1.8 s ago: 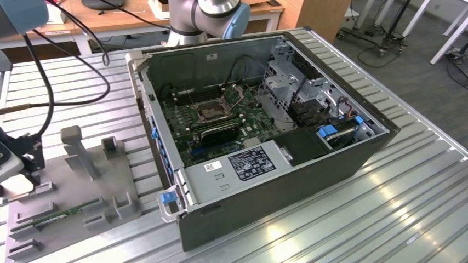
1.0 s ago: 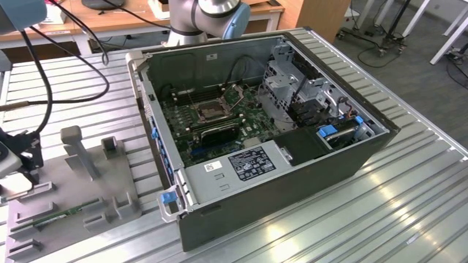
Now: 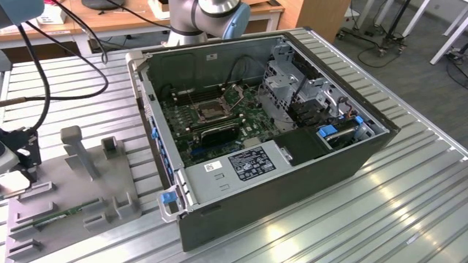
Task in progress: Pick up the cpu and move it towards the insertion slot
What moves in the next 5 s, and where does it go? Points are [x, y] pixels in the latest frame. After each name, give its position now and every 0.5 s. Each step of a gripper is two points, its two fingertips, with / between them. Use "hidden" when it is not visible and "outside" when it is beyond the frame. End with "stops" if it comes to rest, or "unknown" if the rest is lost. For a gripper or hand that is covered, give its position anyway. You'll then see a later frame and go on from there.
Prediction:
square silver CPU: [13, 183] [12, 182] [11, 182] [10, 180] [8, 178] [7, 177] [7, 176] [6, 176] [5, 175] [4, 173] [2, 171]
gripper: [74, 210]/[46, 220] [74, 209]/[45, 219] [73, 208]/[45, 218] [72, 207]/[43, 217] [71, 206]/[42, 216] [70, 205]/[41, 215] [70, 204]/[41, 215] [70, 204]/[41, 215] [70, 204]/[40, 214] [69, 202]/[39, 213] [67, 201]/[37, 211]

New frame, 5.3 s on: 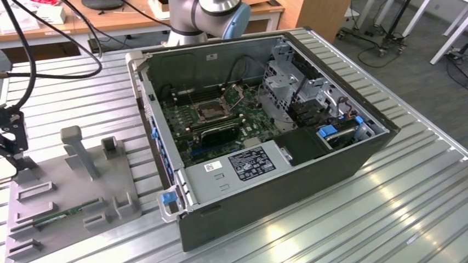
gripper: [67, 200]/[36, 210] [65, 198]/[35, 209] [65, 198]/[34, 208] [65, 198]/[34, 208] [64, 197]/[33, 207] [63, 195]/[32, 206] [62, 194]/[31, 204] stops

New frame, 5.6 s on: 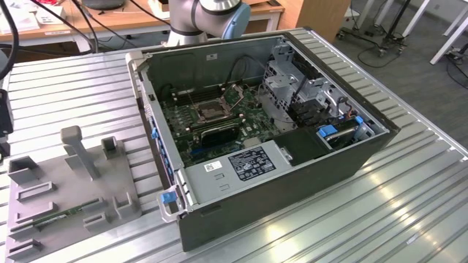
gripper: [58, 189]/[25, 199] [56, 186]/[22, 196] [53, 182]/[19, 193] [51, 179]/[16, 190] [50, 178]/[15, 189] [50, 178]/[15, 189] [52, 178]/[17, 188] [54, 177]/[20, 187] stops

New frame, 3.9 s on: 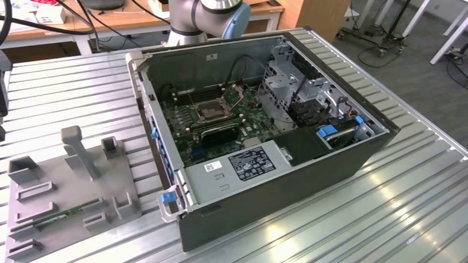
square silver CPU: hidden hidden hidden hidden hidden hidden [0, 136] [5, 135] [10, 135] [15, 134] [19, 132]
gripper: [56, 176]/[22, 187] [57, 176]/[22, 187] [57, 176]/[23, 187] [60, 176]/[25, 186] [63, 175]/[29, 185] [68, 173]/[34, 183] [72, 172]/[39, 182] [76, 171]/[44, 181] [81, 170]/[49, 179] [86, 168]/[54, 178] [90, 167]/[59, 176]

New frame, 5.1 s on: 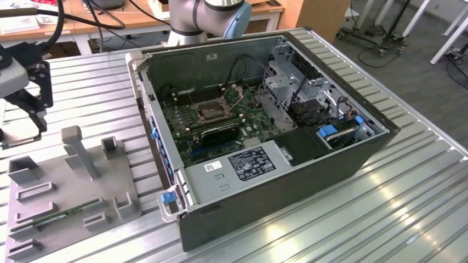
square silver CPU: [20, 132] [25, 131] [29, 130] [34, 129] [40, 128] [47, 126] [53, 125] [60, 123] [67, 121] [74, 120] [83, 118]
gripper: [91, 167]/[60, 176] [95, 166]/[64, 175] [99, 165]/[68, 174] [103, 164]/[72, 173] [107, 162]/[77, 171] [112, 161]/[82, 170] [117, 160]/[88, 168] [122, 158]/[93, 167] [127, 157]/[99, 165] [134, 155]/[106, 163] [141, 153]/[114, 161]

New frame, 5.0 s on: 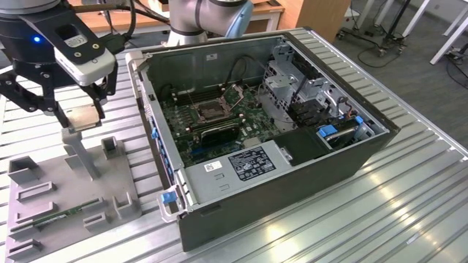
square silver CPU: [83, 118] [88, 117] [91, 116] [91, 116] [90, 114] [90, 113] [90, 113] [92, 113] [96, 112] [101, 111] [107, 110]
gripper: [141, 153]/[114, 161] [147, 151]/[120, 159] [148, 151]/[122, 159] [148, 151]/[121, 159] [148, 150]/[121, 158] [148, 149]/[121, 157] [148, 149]/[121, 157] [149, 149]/[122, 157] [152, 148]/[126, 155] [156, 146]/[130, 154] [161, 145]/[136, 153]

